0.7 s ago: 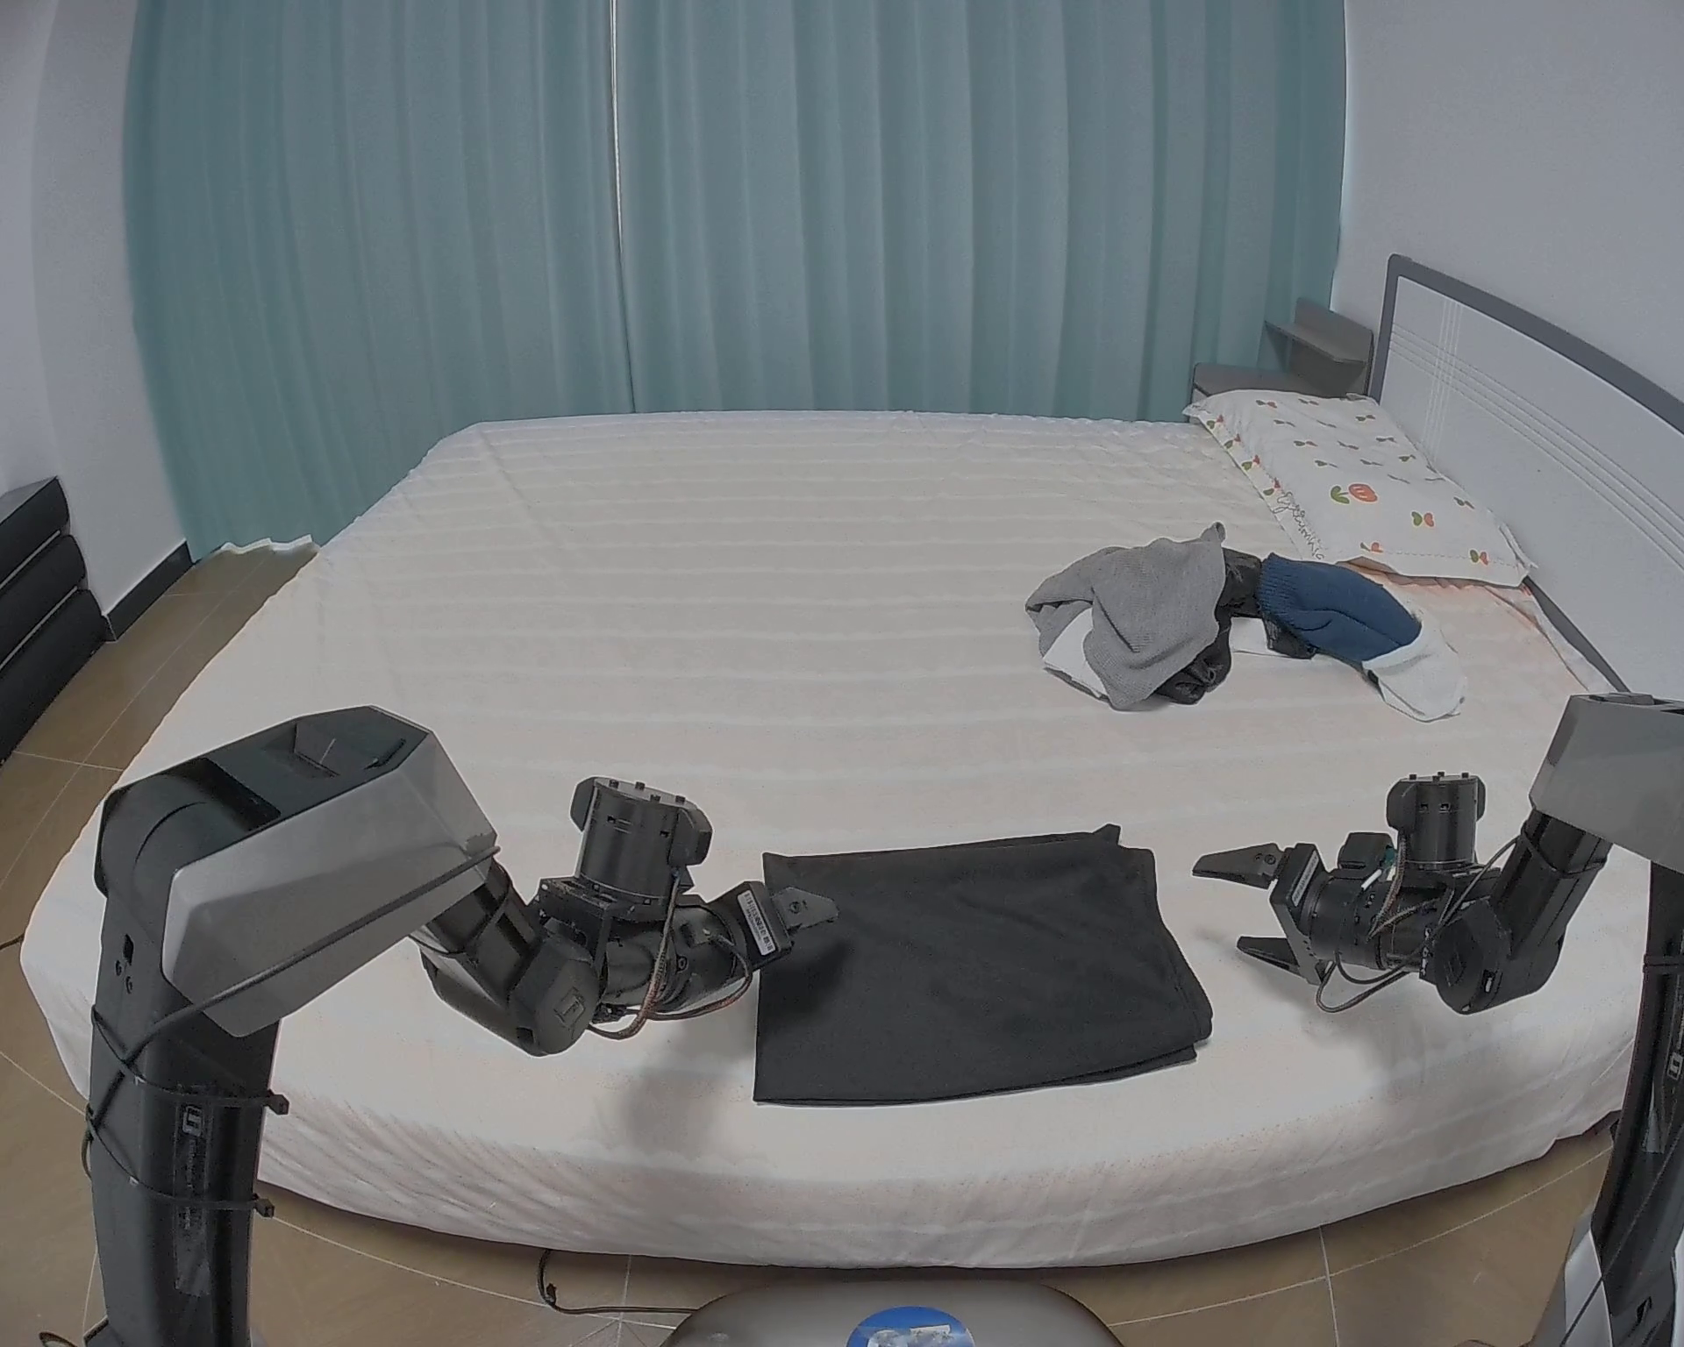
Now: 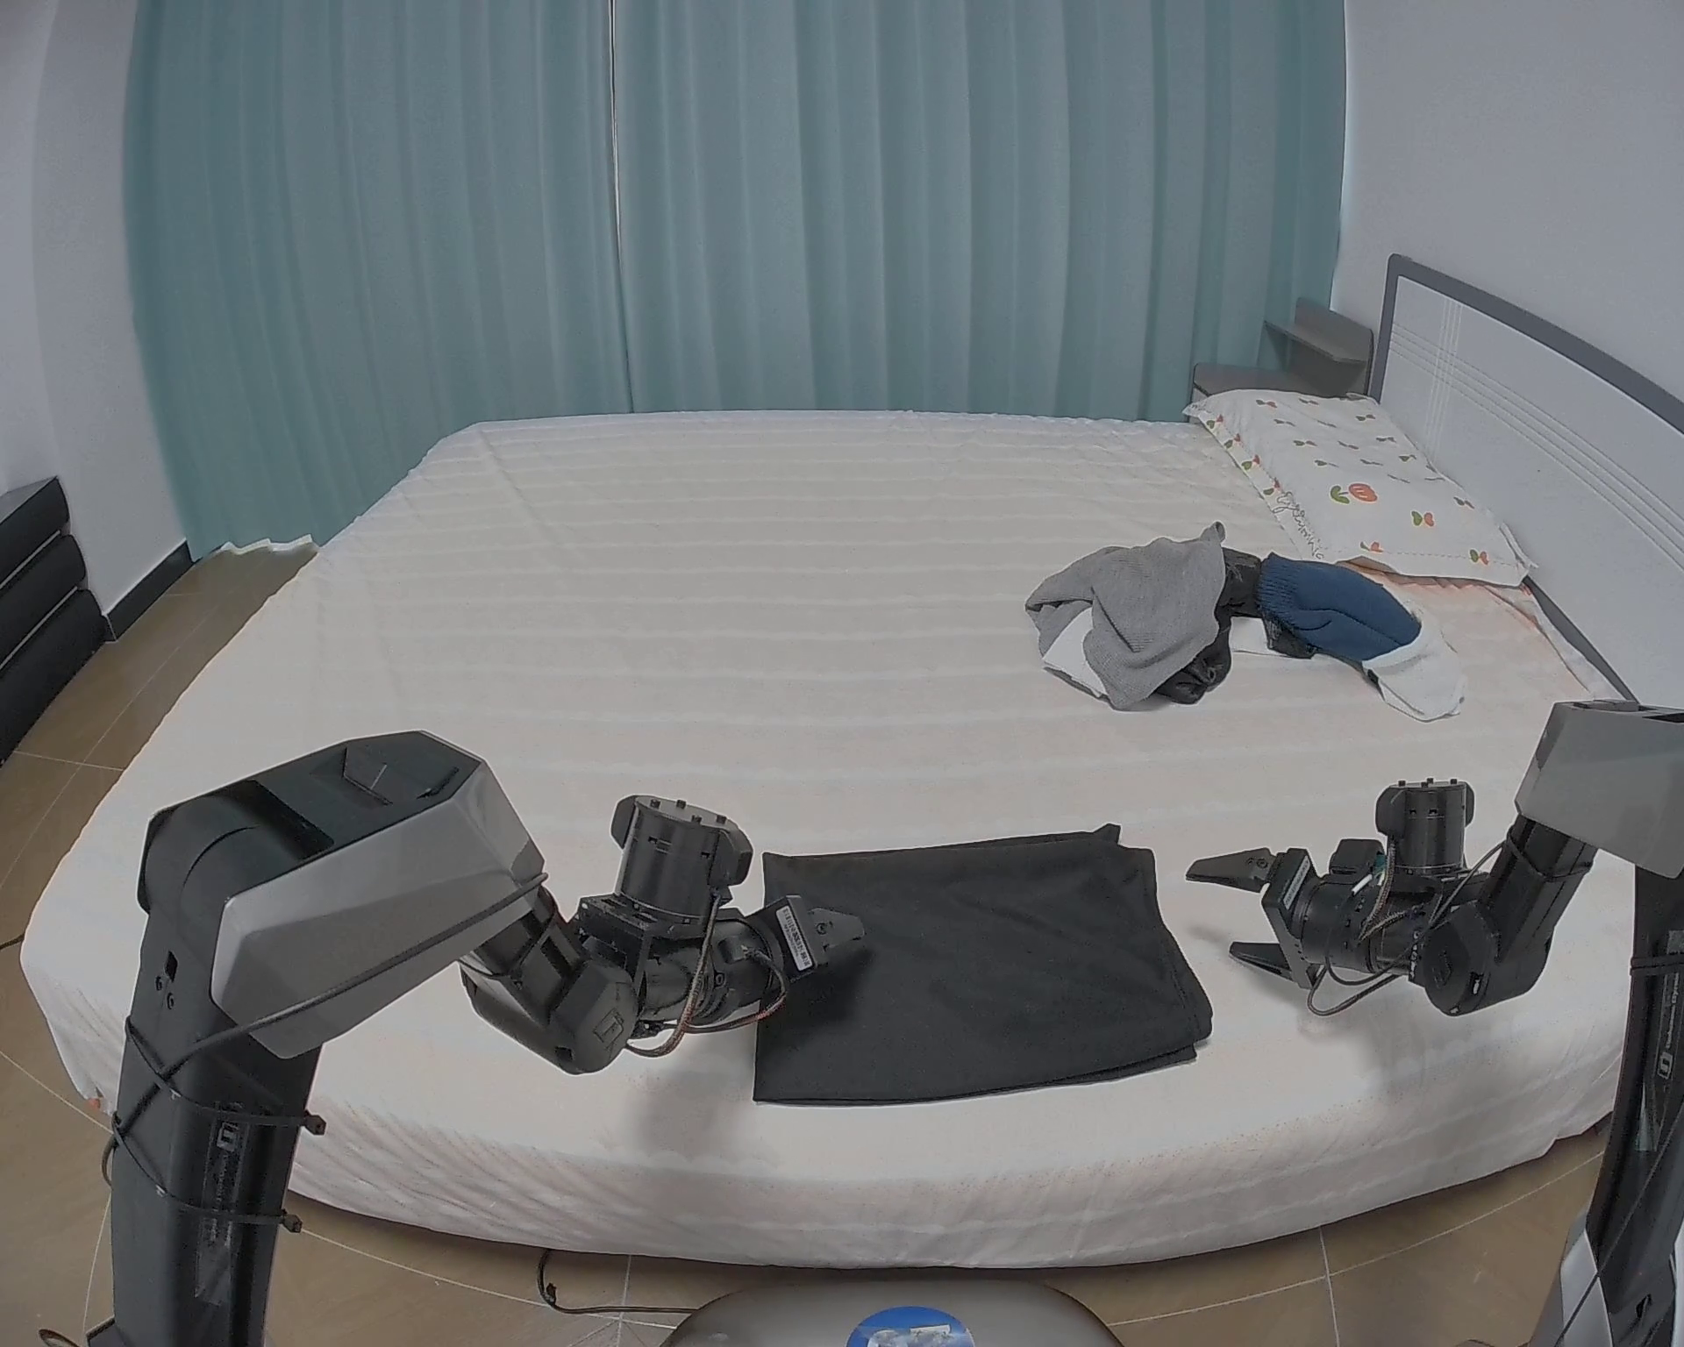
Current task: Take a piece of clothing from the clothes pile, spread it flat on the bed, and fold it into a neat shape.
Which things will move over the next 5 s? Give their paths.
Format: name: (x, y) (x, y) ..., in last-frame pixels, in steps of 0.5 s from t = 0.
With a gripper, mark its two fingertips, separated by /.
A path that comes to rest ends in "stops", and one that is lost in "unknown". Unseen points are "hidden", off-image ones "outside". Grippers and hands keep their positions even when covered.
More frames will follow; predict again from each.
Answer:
folded black shorts: (968, 966) (967, 966) (967, 966) (972, 967) (972, 972) (954, 977) (945, 980) stops
robot's left gripper: (780, 966)/(847, 933) (795, 952)/(801, 949) (791, 953)/(797, 950) (783, 954)/(789, 950) (767, 953)/(773, 950) (747, 946)/(753, 942) (736, 951)/(742, 947) (721, 973)/(761, 947) (666, 977)/(759, 913) (604, 903)/(699, 830) (432, 761)/(548, 683)
robot's right gripper: (1195, 861)/(1235, 936) (1196, 857)/(1235, 933) (1196, 858)/(1234, 934) (1194, 859)/(1233, 935) (1195, 860)/(1234, 936) (1195, 860)/(1234, 937) (1194, 860)/(1234, 936) (1195, 860)/(1234, 936) (1184, 876)/(1226, 951) (1188, 841)/(1245, 914) (1312, 734)/(1384, 794)

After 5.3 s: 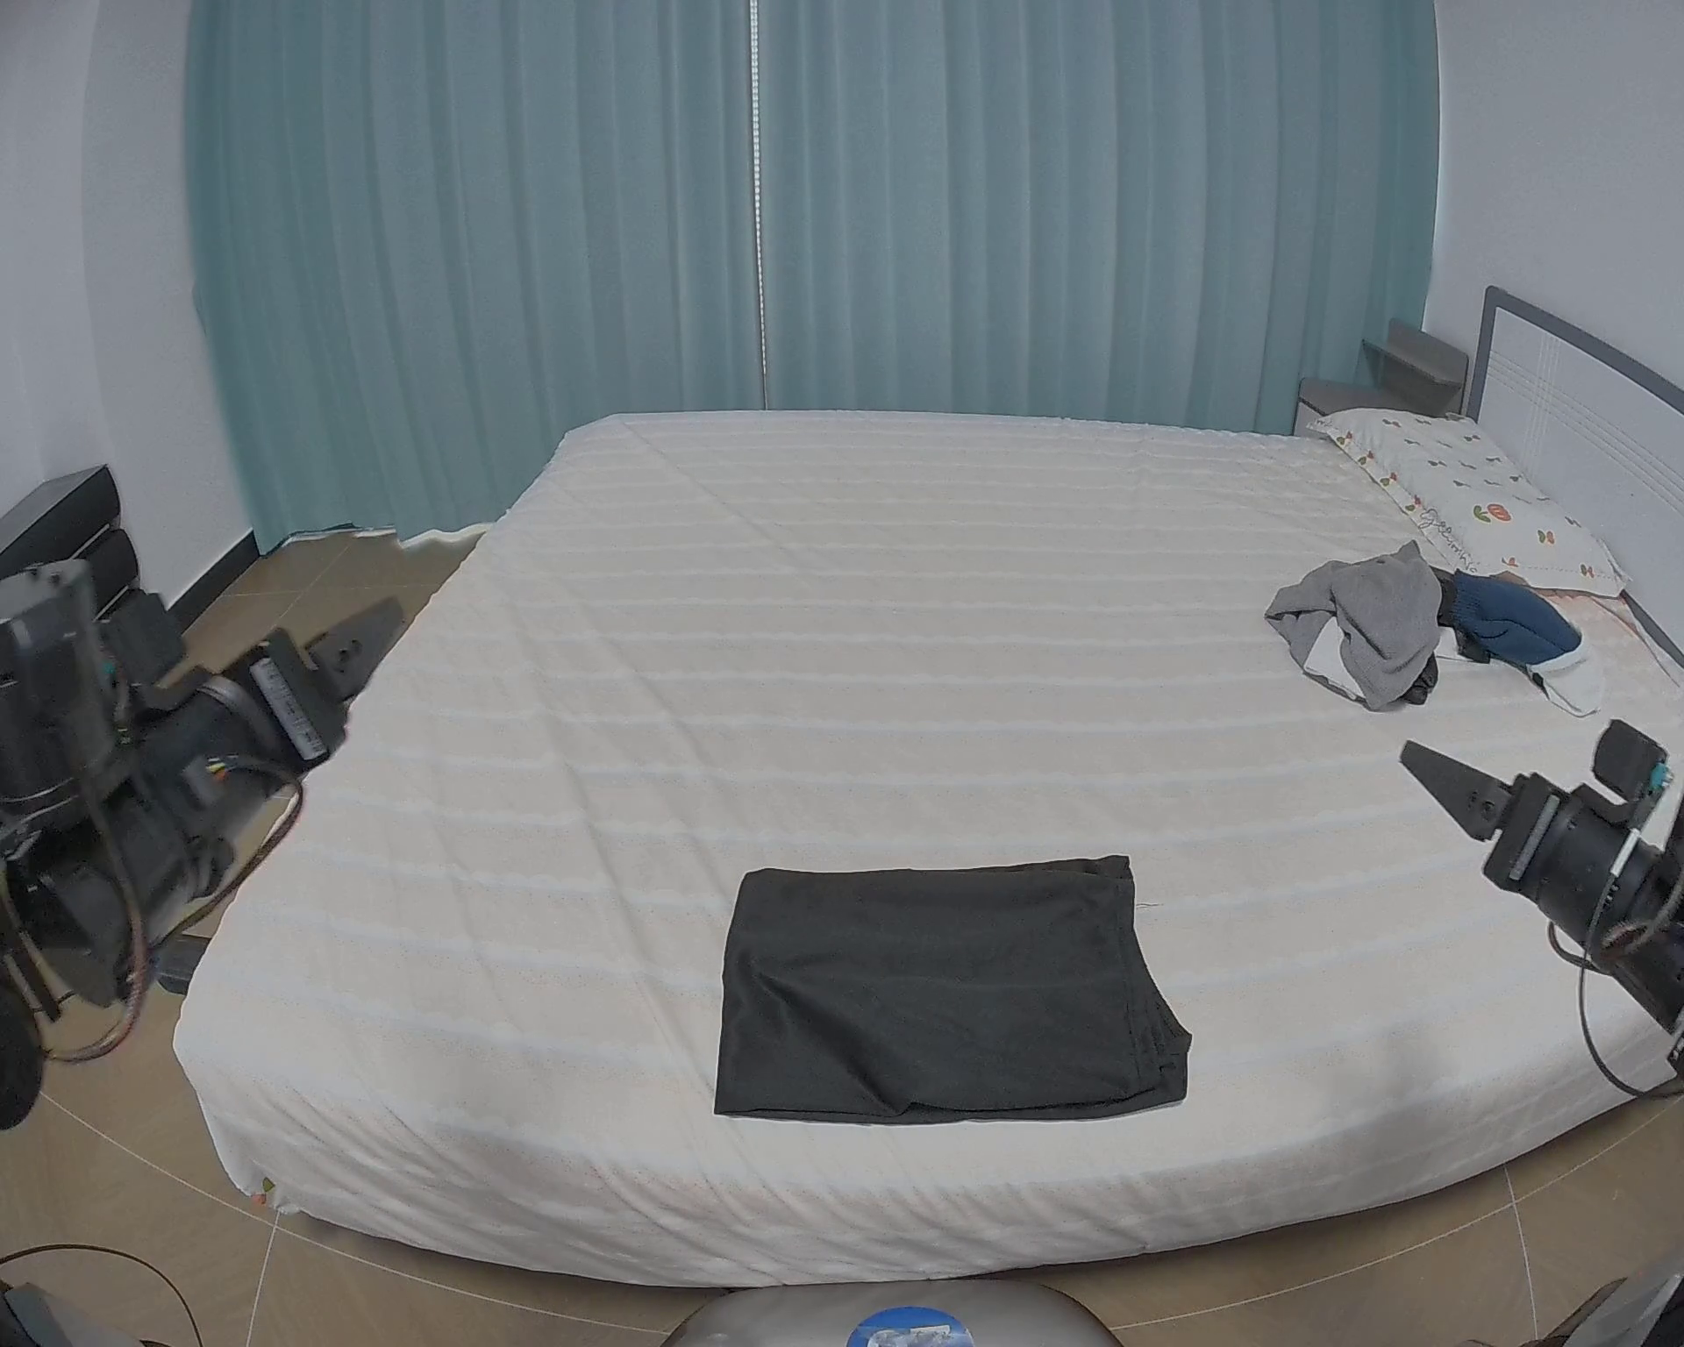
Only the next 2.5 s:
robot's left gripper: (236, 692)/(357, 613) outside/(55, 753) outside outside (20, 1097)/(127, 1130) (88, 1126)/(209, 1195)
robot's right gripper: (1439, 742)/(1511, 776) (1554, 982)/(1622, 951) (1590, 1132)/(1677, 1052) (1576, 1144)/(1673, 1064) stops

